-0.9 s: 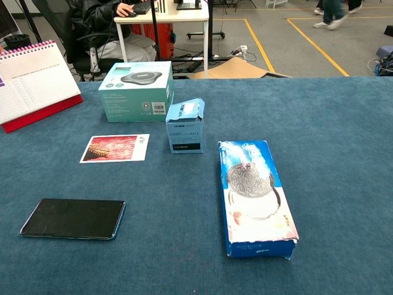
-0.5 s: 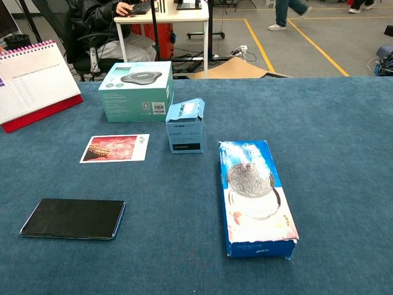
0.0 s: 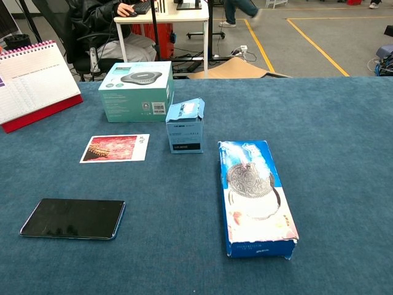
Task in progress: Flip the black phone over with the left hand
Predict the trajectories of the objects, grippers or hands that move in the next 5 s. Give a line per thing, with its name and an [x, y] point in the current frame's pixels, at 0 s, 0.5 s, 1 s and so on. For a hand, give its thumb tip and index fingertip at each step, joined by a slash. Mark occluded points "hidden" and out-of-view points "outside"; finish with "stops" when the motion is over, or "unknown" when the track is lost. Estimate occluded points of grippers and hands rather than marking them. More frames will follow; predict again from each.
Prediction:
smartphone with blue back: [76, 219] [76, 219] [76, 219] [76, 219] [75, 219] [75, 217] [82, 202] [110, 171] [114, 156] [106, 171] [95, 185]
left robot hand: outside [42, 229]/[87, 162] [76, 236]/[116, 177] [84, 243]/[120, 187] [93, 243]/[128, 192] [94, 241]/[124, 196] [97, 217]/[124, 170] [115, 165]/[132, 117] [105, 131]/[123, 96] [92, 142]/[113, 112] [83, 158]/[103, 129]

